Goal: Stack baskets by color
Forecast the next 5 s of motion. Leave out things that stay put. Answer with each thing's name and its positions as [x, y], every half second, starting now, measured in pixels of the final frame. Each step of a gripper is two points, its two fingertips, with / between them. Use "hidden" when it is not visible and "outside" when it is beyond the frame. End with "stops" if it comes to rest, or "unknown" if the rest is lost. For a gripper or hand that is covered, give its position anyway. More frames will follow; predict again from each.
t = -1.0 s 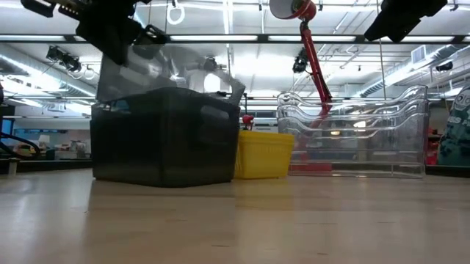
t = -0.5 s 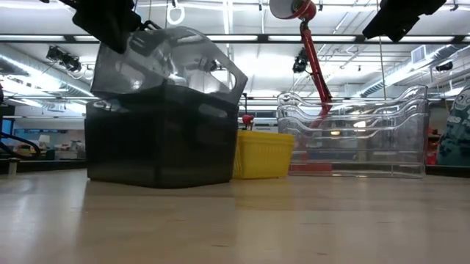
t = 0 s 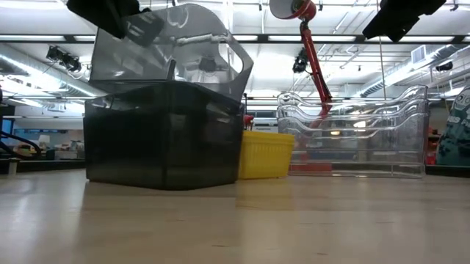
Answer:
translucent gray plastic basket: [169, 67] [180, 68] [172, 77] [164, 85] [163, 111] stops
stack of dark gray baskets: [164, 137] [173, 137] [167, 137] [162, 136] stops
robot's left gripper: [122, 36]/[122, 36] [134, 47]/[133, 46] [128, 54]/[127, 54] [114, 67]/[113, 67] [141, 61]/[115, 46] [173, 33]/[164, 24] [175, 47]/[173, 45] [153, 40]/[152, 39] [125, 39]/[125, 39] [114, 42]/[113, 42] [116, 27]/[114, 24]
robot's right gripper: [366, 35]/[365, 36] [366, 35]/[366, 35] [366, 35]/[365, 35] [365, 33]/[365, 33] [364, 32]/[364, 32] [359, 25]/[359, 26] [362, 39]/[362, 39] [366, 40]/[366, 40] [372, 47]/[372, 47] [368, 52]/[368, 53] [369, 51]/[368, 53]

